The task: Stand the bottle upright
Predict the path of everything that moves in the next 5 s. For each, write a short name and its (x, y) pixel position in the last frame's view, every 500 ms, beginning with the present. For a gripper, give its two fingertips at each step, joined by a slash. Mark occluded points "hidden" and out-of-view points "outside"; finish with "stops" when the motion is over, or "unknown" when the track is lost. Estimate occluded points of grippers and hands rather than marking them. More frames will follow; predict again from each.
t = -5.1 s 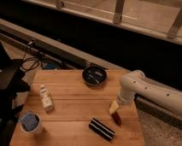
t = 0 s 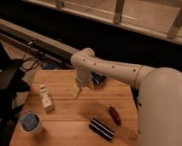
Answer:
robot's right gripper: (76, 99)/(91, 89) (70, 98)/(84, 87) (66, 97)/(80, 85) (63, 96)/(78, 84) (57, 95)/(72, 83) (54, 94)/(71, 83) (49, 93)/(67, 84) (46, 94)/(64, 84) (42, 96)/(60, 87) (40, 94)/(58, 84) (38, 87)/(56, 80)

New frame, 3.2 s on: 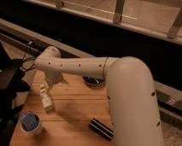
robot's right gripper: (49, 93)/(67, 84) (43, 95)/(61, 85) (42, 97)/(60, 87) (38, 92)/(56, 83) (38, 85)/(56, 79) (38, 88)/(56, 82) (38, 90)/(55, 84) (38, 91)/(55, 84) stops

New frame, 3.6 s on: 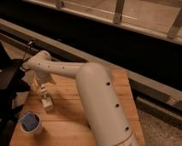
robot's right gripper: (37, 91)/(55, 84) (37, 92)/(55, 85) (38, 91)/(55, 84) (38, 92)/(55, 85) (38, 92)/(55, 85) (37, 91)/(54, 84) (33, 87)/(50, 79) (34, 88)/(51, 80) (38, 90)/(54, 82) (40, 90)/(55, 82) (40, 91)/(56, 83)

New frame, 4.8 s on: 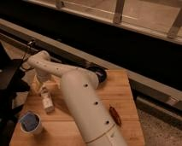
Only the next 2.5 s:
small white bottle: (47, 100) (47, 100) (47, 100) (46, 100) (48, 99) (52, 99)
robot's right gripper: (39, 91)/(55, 83) (40, 92)/(56, 84) (40, 94)/(56, 86) (38, 93)/(54, 85) (41, 93)/(52, 87) (45, 91)/(47, 90)

